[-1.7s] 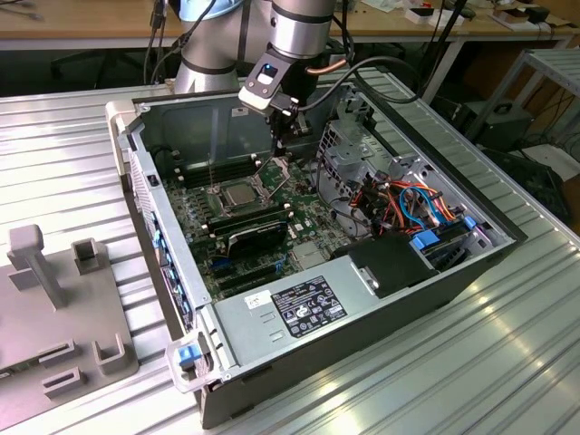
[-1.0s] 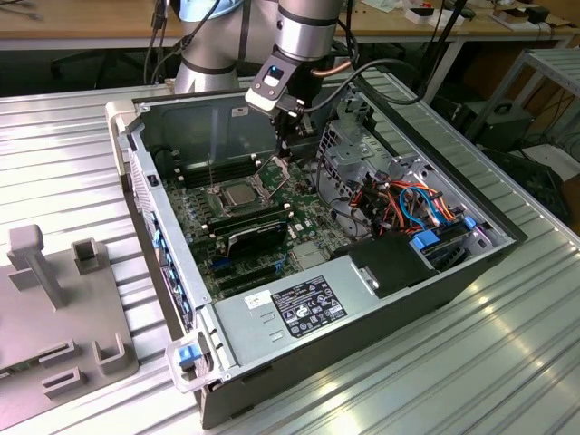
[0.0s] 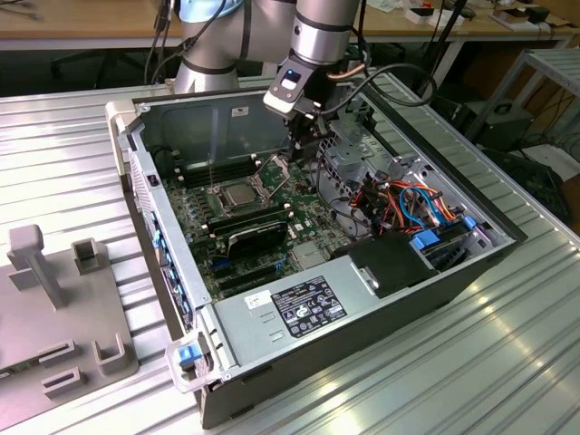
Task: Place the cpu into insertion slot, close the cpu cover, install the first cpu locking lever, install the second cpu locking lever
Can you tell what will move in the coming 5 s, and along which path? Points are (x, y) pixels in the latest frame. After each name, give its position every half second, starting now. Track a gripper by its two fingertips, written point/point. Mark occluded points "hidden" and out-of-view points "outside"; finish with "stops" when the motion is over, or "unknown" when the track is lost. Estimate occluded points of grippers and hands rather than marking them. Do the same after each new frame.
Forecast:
metal CPU socket cover: (271, 178) (271, 178) (270, 177) (269, 176) (268, 175) (268, 175) (267, 175) (265, 174) (263, 174) stops
gripper: (295, 154)/(295, 154) (296, 157)/(296, 157) (295, 161)/(295, 161) (288, 164)/(288, 164) (288, 164)/(288, 164) (287, 164)/(287, 164) (284, 165)/(284, 165) (279, 166)/(279, 166) (277, 166)/(277, 166) stops

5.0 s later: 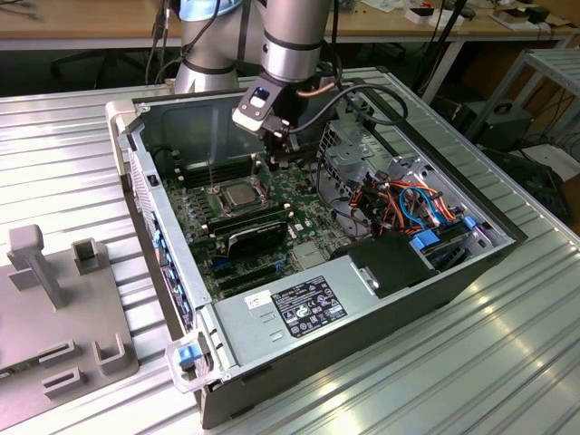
metal CPU socket cover: (259, 174) (255, 179) (250, 184) (246, 189) (241, 194) stops

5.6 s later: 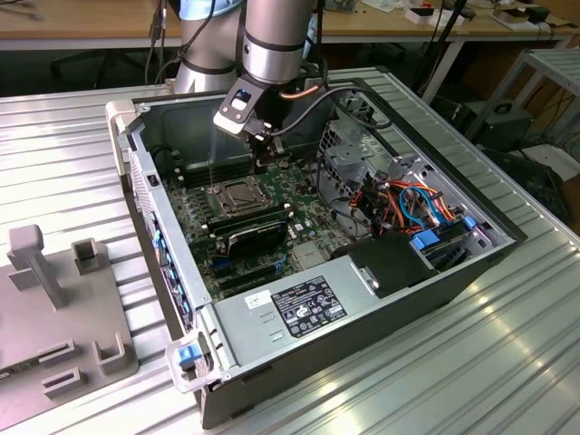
gripper: (260, 170)/(259, 170) (255, 171)/(255, 171) (251, 172)/(251, 172) (248, 173)/(248, 173) (246, 173)/(246, 173) stops

